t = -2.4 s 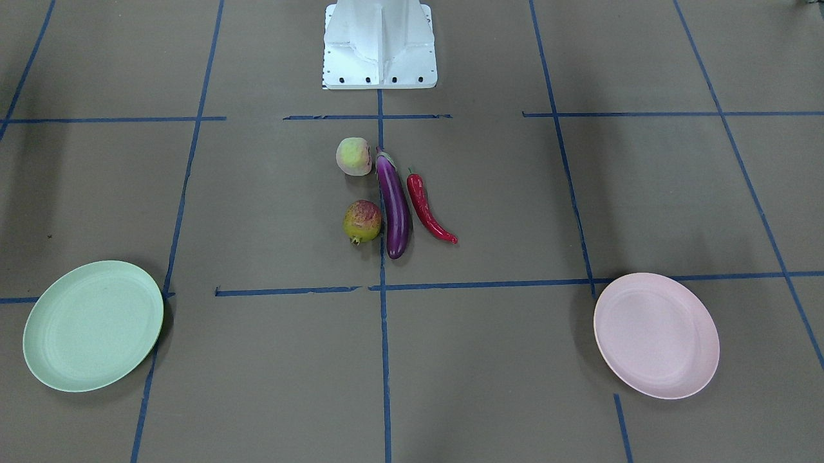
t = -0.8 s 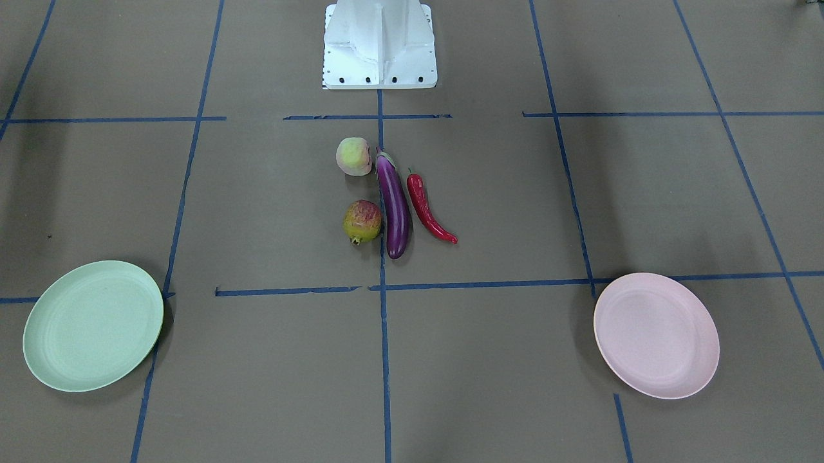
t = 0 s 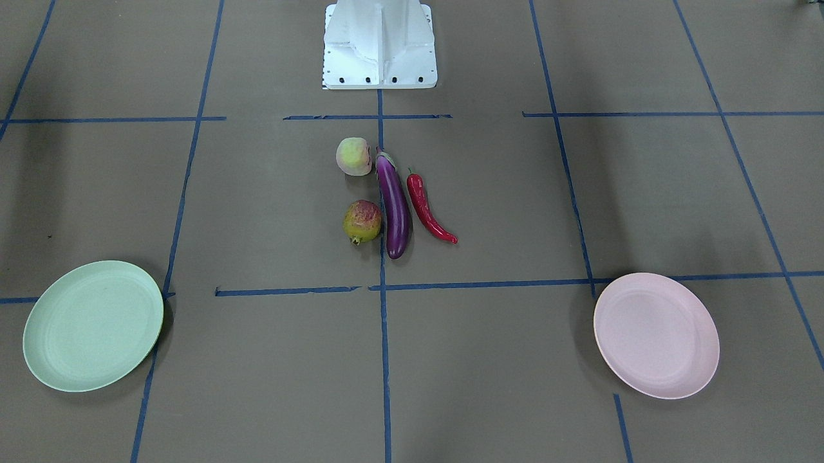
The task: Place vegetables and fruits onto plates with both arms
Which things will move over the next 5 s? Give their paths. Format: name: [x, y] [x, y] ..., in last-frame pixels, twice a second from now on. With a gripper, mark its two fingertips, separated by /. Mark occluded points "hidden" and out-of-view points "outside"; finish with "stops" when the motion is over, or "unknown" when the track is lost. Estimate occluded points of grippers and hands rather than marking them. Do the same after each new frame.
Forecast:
red-green pomegranate: [363, 223] [363, 223] [363, 223] [363, 223] [363, 223] [363, 223] [333, 230] [259, 250] [185, 269] [105, 300] [42, 327]
robot's left gripper: outside outside outside outside/[821, 141] outside/[821, 142] outside/[820, 142] outside/[818, 142] outside/[790, 158] [715, 203]/[673, 188] [540, 208]/[497, 195] [435, 191]/[393, 183]
robot's right gripper: outside outside [157, 176]/[110, 180] [306, 180]/[260, 178] [366, 212]/[322, 204] [380, 223]/[336, 213] [381, 230]/[339, 220] [361, 233]/[328, 225] [251, 256]/[215, 248] [93, 319]/[48, 313] [76, 330]/[17, 325]

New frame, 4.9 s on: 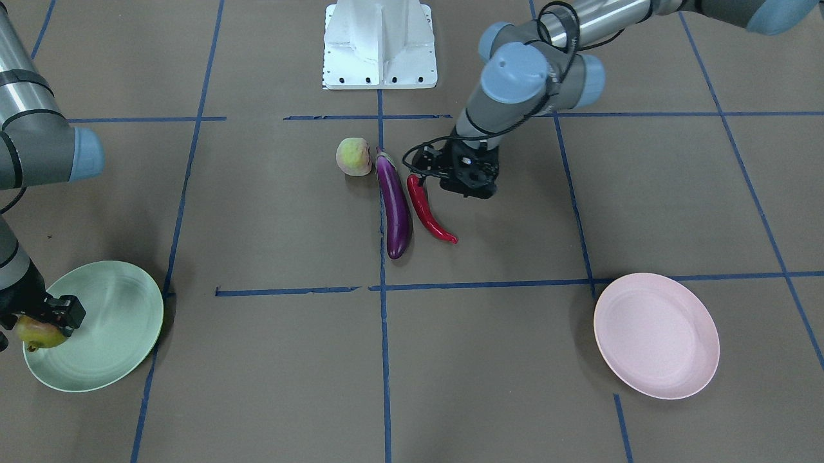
pale green peach: [354, 156] [354, 156] [354, 156] [354, 156] [354, 156] [354, 156] [355, 157] [298, 189] [198, 242] [98, 296] [75, 327]
purple eggplant: [394, 206] [394, 206] [395, 207] [448, 230] [555, 274] [663, 319] [672, 342] [672, 352] [668, 355] stops
red chili pepper: [426, 210] [431, 208] [440, 212] [445, 216] stops
robot's left gripper: [448, 193]/[406, 183] [412, 202]/[370, 194] [410, 217]/[380, 213] [426, 237]/[407, 235] [578, 288]/[557, 287] [672, 325]/[652, 326] [687, 351]/[667, 352] [689, 364]/[649, 365] [617, 328]/[569, 330] [505, 266]/[464, 271] [466, 214]/[425, 223]
robot's right gripper: [71, 330]/[15, 324] [101, 304]/[44, 304] [122, 262]/[70, 262] [216, 206]/[172, 205] [324, 163]/[285, 156] [366, 156]/[328, 147] [373, 164]/[336, 154] [365, 166]/[335, 158] [273, 217]/[239, 206] [123, 305]/[82, 291] [88, 331]/[43, 318]

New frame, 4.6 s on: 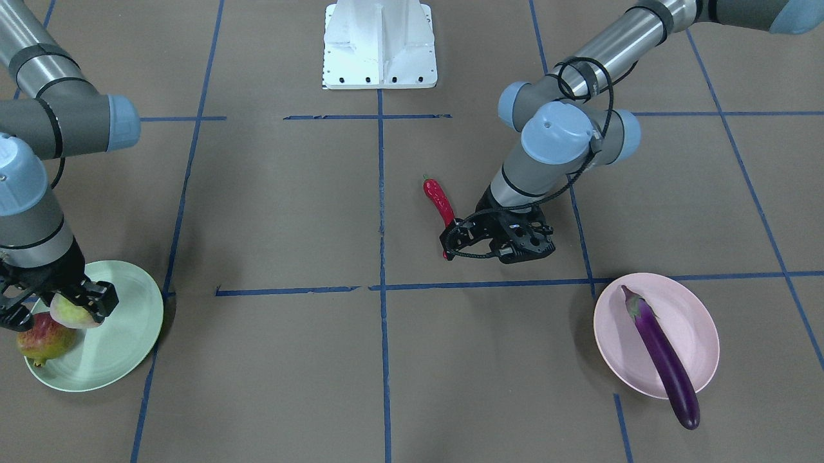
pale green peach: [76, 307] [74, 333] [73, 358] stops
red chili pepper: [445, 216] [445, 216] [445, 216] [507, 256] [568, 296] [592, 315] [616, 334] stops
robot's left gripper: [492, 253]/[452, 260] [461, 205]/[420, 214] [447, 191]/[414, 197] [462, 210]/[449, 213] [586, 275]/[574, 281] [619, 309]/[605, 316] [662, 299]/[621, 315] [734, 267]/[686, 269] outside/[799, 232] outside outside
robot's right gripper: [103, 315]/[60, 301] [93, 331]/[44, 317] [116, 319]/[62, 307] [117, 282]/[65, 272] [112, 238]/[60, 228] [117, 219]/[67, 208] [114, 212]/[64, 202] [40, 194]/outside outside outside outside

